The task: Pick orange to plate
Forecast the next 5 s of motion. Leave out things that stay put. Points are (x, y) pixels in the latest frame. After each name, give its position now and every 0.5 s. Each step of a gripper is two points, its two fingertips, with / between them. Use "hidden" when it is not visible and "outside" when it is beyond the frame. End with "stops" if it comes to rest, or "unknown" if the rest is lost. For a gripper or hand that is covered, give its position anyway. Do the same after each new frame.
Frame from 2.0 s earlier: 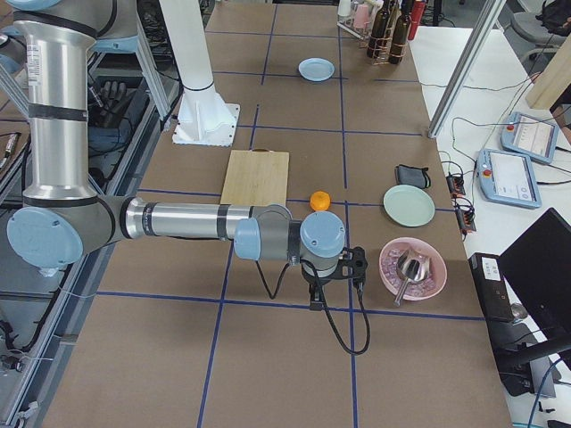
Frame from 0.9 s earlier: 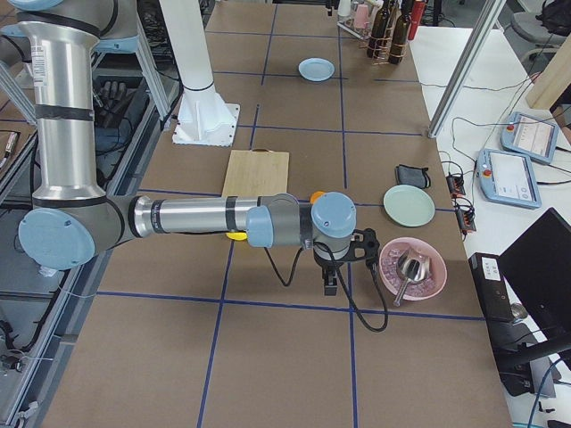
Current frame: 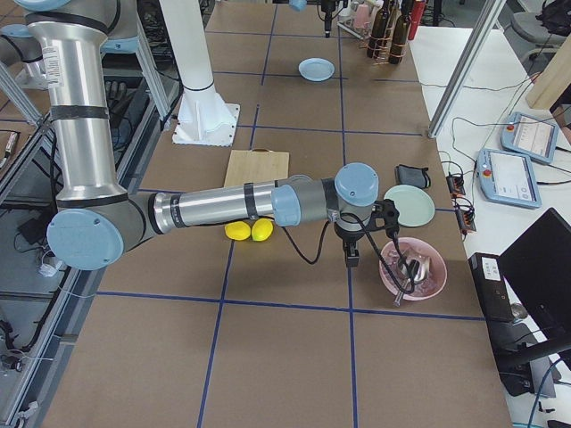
light blue plate: (316, 69) (316, 69) (316, 69) (316, 69) (316, 69) (321, 67) (330, 64) (332, 79) (328, 106) (325, 115) (322, 121)
robot's left gripper: (328, 31)/(326, 38) (320, 47)/(320, 54) (315, 54)/(316, 62) (314, 57)/(314, 64) (314, 61)/(314, 63) (311, 56)/(311, 56) (322, 50)/(322, 50) (328, 66)/(328, 66) (319, 96)/(319, 96) (311, 111)/(311, 111) (310, 111)/(312, 112)
robot's right gripper: (345, 229)/(349, 260) (346, 227)/(349, 257) (346, 227)/(349, 257) (346, 226)/(349, 257) (346, 226)/(349, 257) (347, 224)/(350, 255) (349, 212)/(350, 240) (350, 186)/(350, 210) (343, 173)/(341, 195) (337, 170)/(336, 191) (333, 171)/(332, 191)

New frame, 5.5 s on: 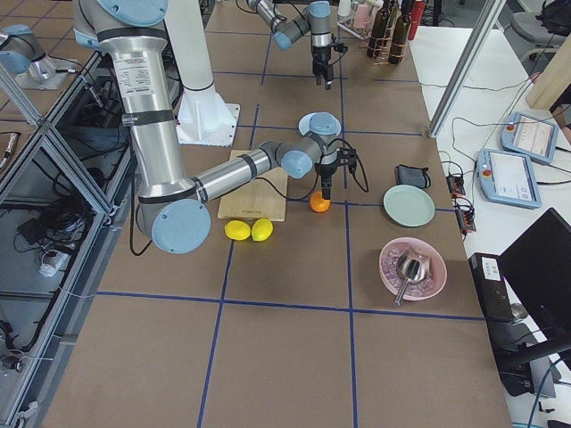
orange: (320, 201) (320, 200) (320, 199) (320, 196) (320, 170) (319, 146) (320, 137) (320, 129) stops
robot's left gripper: (318, 87)/(326, 92) (320, 80)/(328, 85) (321, 78)/(330, 83) (325, 73)/(332, 77) (330, 52)/(333, 59) (331, 25)/(330, 35) (327, 19)/(324, 29) (329, 7)/(326, 17) (327, 3)/(324, 14) (326, 2)/(323, 13) outside/(322, 4)
robot's right gripper: (327, 178)/(327, 198) (324, 188)/(324, 206) (319, 192)/(319, 210) (319, 189)/(319, 204) (321, 165)/(321, 180) (318, 138)/(317, 152) (317, 125)/(317, 137) (318, 121)/(318, 132) (319, 114)/(319, 127) (321, 109)/(321, 123) (325, 115)/(327, 128)

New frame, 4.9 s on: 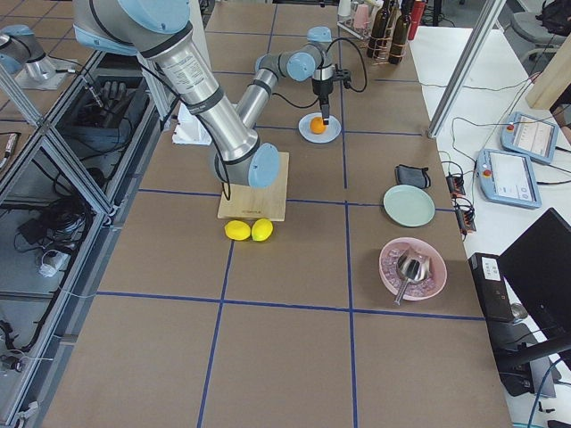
robot's left gripper: outside/(322, 6) outside outside outside outside outside outside outside outside outside outside
robot's right gripper: (324, 113)/(326, 126) (334, 139)/(341, 155) (339, 181)/(349, 203) (340, 237)/(351, 266) (331, 272)/(339, 305) (329, 269)/(332, 302) (331, 270)/(334, 303) stops

